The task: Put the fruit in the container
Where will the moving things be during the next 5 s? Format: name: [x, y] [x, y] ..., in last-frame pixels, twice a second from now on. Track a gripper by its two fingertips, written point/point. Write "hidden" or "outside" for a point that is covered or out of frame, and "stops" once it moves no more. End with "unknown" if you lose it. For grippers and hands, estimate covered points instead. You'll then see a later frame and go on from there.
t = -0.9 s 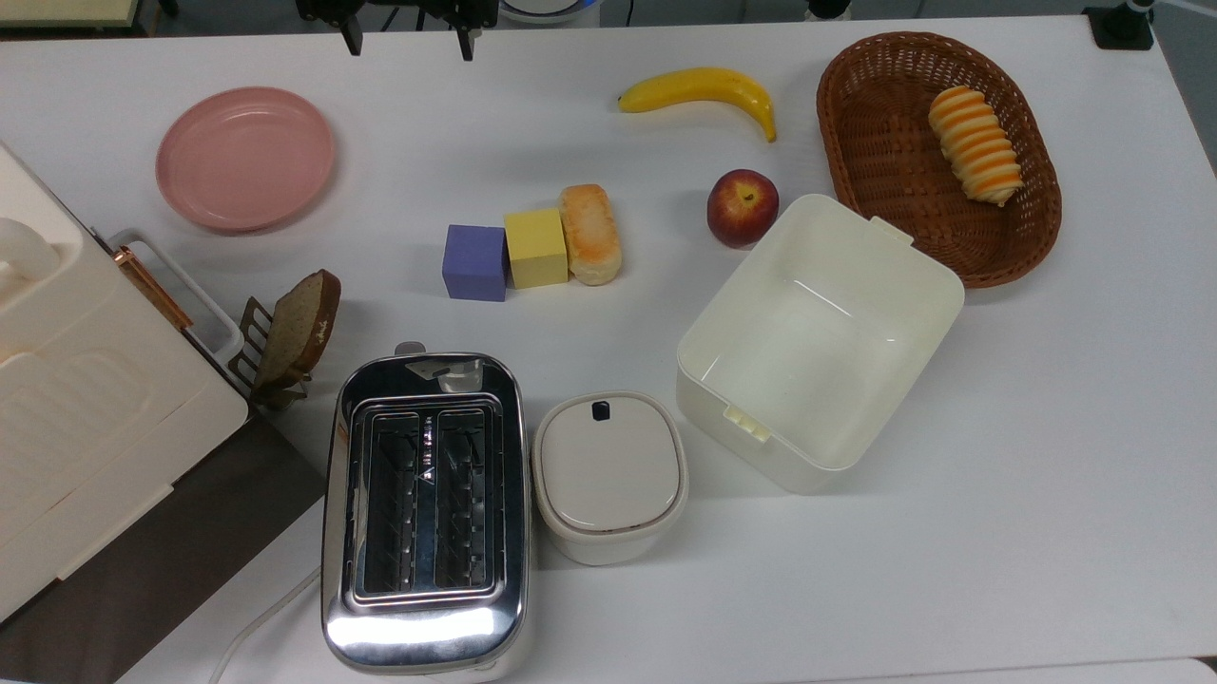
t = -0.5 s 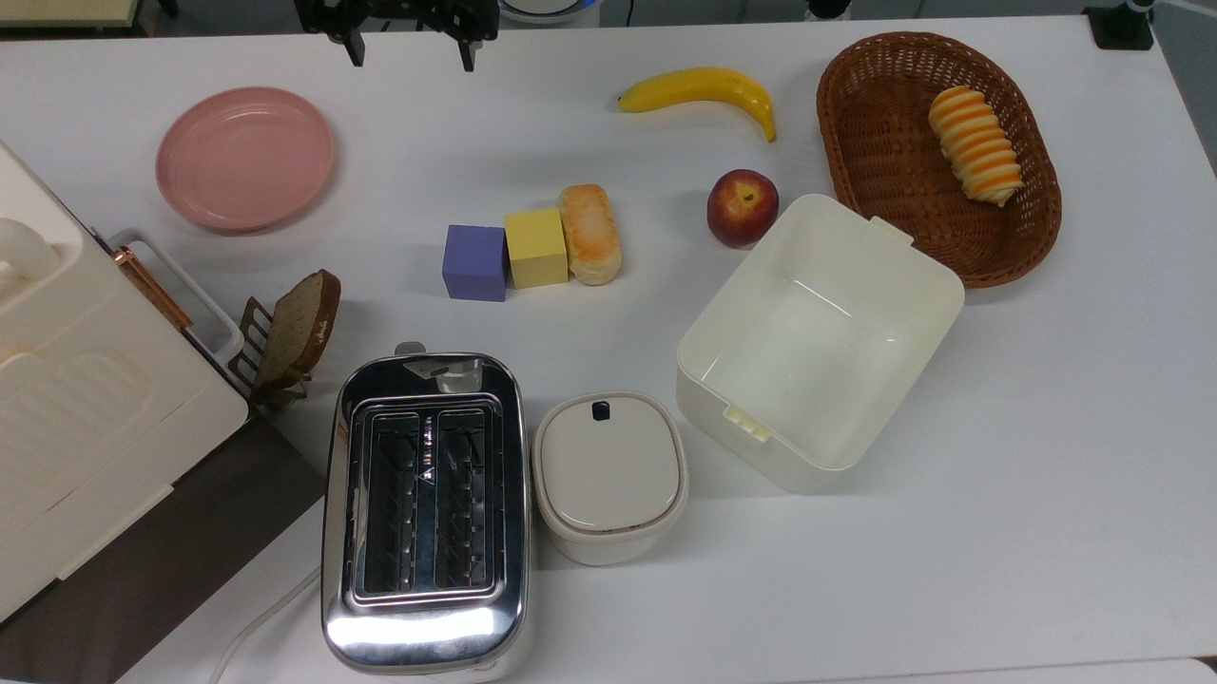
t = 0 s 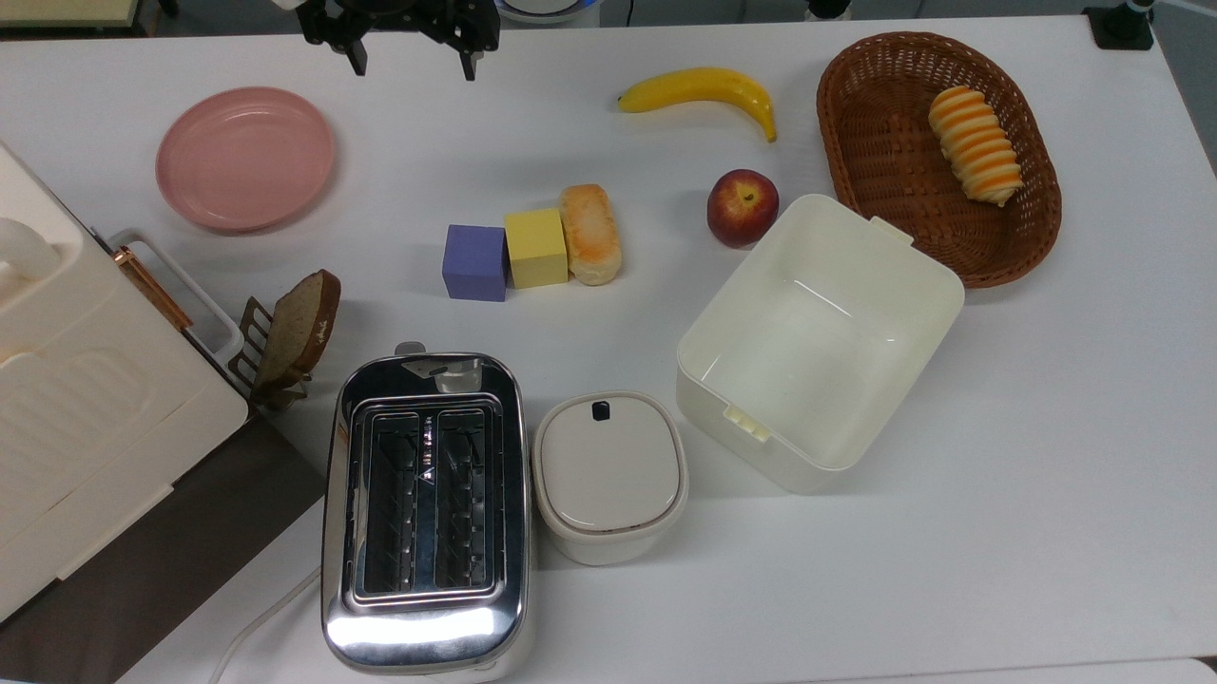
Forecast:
yellow banana: [705, 91] [705, 91] [705, 91] [705, 91] [705, 91] [705, 91] [705, 91] [702, 94] [694, 97] [704, 76] [764, 109]
gripper: [366, 67]/[466, 72] [370, 72]/[470, 76] [465, 91]/[562, 83] [639, 141]/[721, 114] [729, 131]/[786, 87] [741, 115]/[777, 62] [716, 102]/[747, 46] [704, 111]/[731, 64] [708, 101]/[719, 83] [716, 93]/[731, 75] [770, 101]/[801, 92]

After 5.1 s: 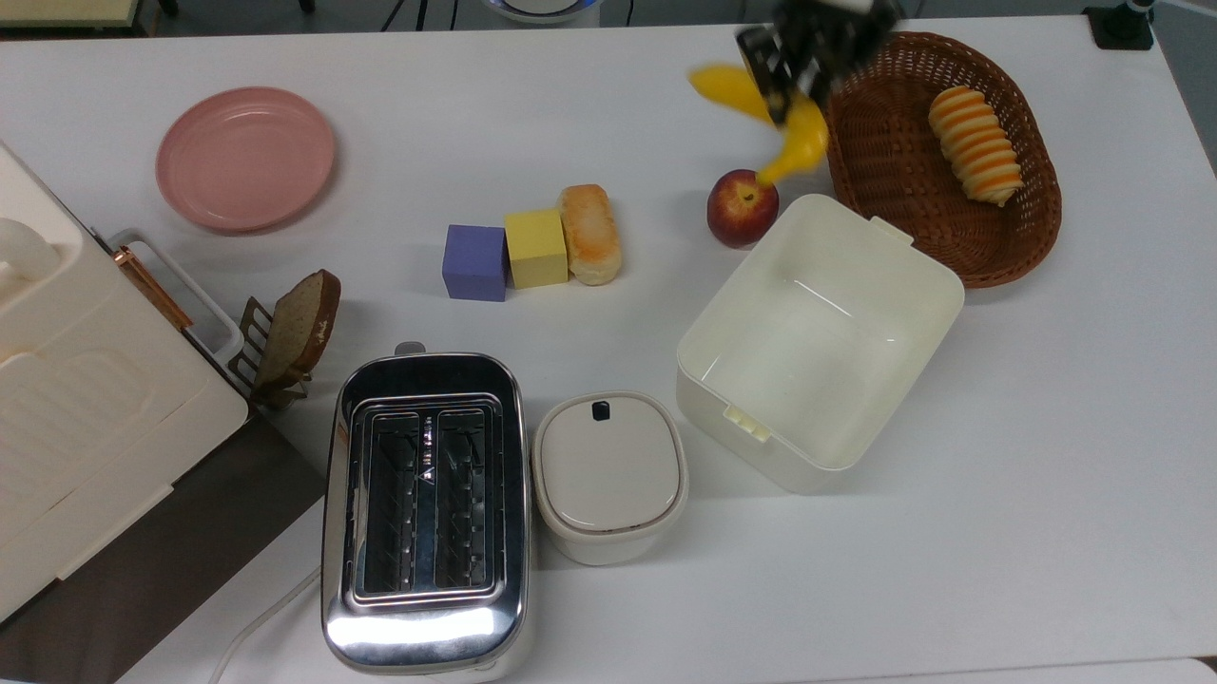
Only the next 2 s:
yellow banana: [772, 114] [841, 257] [815, 349] stops
gripper: [781, 123]/[813, 115] [834, 248]/[875, 253] [800, 243]/[900, 262] [675, 143]/[776, 165] [480, 101]/[585, 109]

